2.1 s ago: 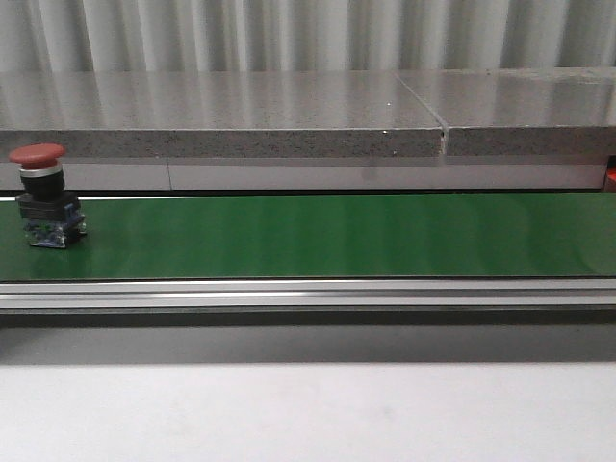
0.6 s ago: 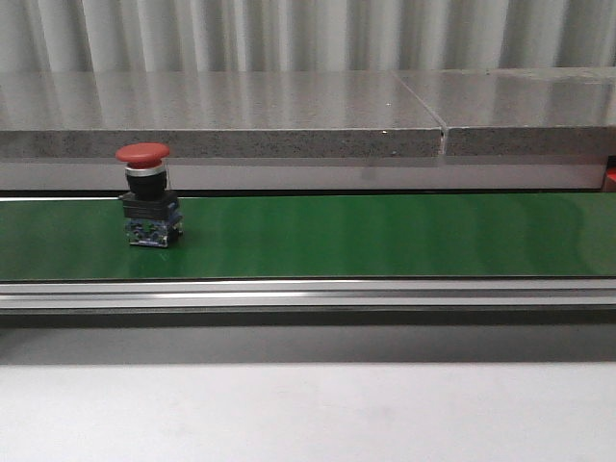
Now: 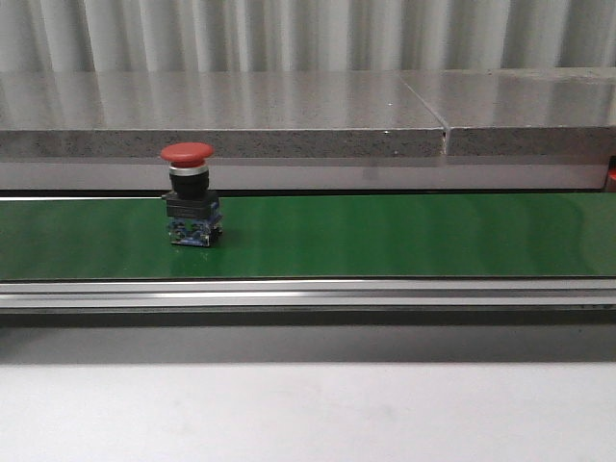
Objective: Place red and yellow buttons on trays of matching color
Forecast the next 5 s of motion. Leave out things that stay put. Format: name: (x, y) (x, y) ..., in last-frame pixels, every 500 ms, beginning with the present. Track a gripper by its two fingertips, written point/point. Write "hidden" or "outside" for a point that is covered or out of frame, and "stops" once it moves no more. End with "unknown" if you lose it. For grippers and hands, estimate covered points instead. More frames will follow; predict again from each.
red mushroom push button: (192, 195) (225, 195) (261, 195) (296, 195) (331, 194) (362, 194) (396, 193) (430, 193) (462, 192) (487, 192) hidden
yellow mushroom push button: hidden hidden hidden hidden (11, 203) (37, 202) (68, 201) (102, 200) (138, 200) (174, 199) (207, 199)
black robot gripper: outside outside outside outside outside outside outside (474, 40)/(546, 57) (435, 144)/(499, 144) (451, 173)/(508, 156) outside

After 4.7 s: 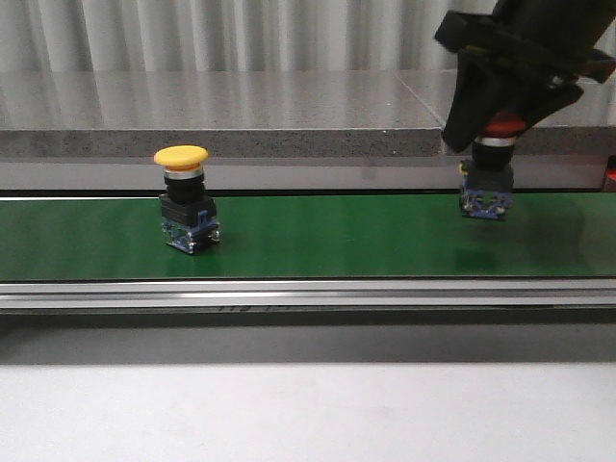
yellow mushroom push button: (187, 199) (220, 199) (255, 199) (290, 198) (325, 198) (360, 197) (396, 197) (431, 197) (468, 196) (506, 196) (543, 196)
black robot gripper: (454, 148)/(513, 131) outside outside outside outside outside outside outside outside outside (604, 105)/(614, 115)

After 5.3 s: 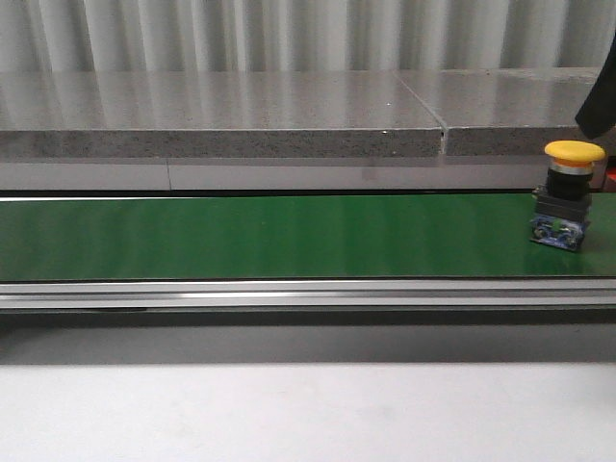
yellow mushroom push button: (566, 195) (595, 196) (607, 169) (612, 127) hidden hidden hidden hidden hidden hidden hidden
black robot gripper: (587, 134)/(614, 142) (569, 176)/(614, 171) (583, 154)/(614, 145) (595, 108)/(614, 100) outside outside outside outside outside outside outside

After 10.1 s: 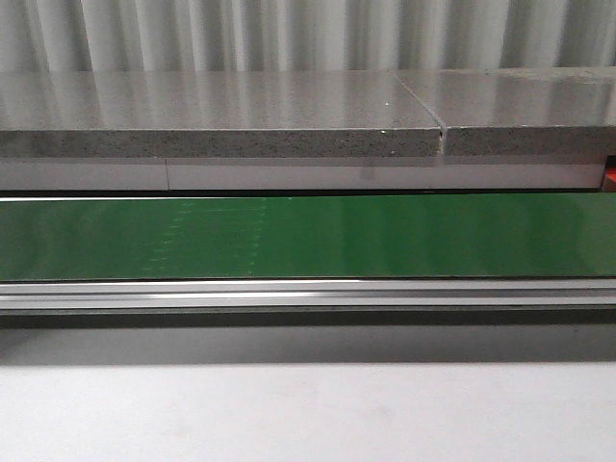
yellow mushroom push button: hidden hidden hidden hidden hidden hidden hidden hidden hidden (1, 208) (16, 199)

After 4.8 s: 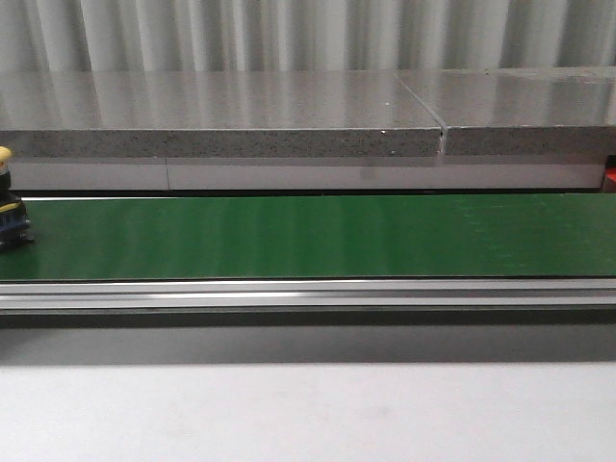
yellow mushroom push button: (5, 200) (33, 198) (73, 197) (103, 197) (138, 197) (173, 197) (210, 197) (246, 196) (279, 196) (313, 196) (349, 196)
red mushroom push button: hidden hidden hidden hidden hidden hidden hidden hidden (2, 209) (19, 204) (47, 202)

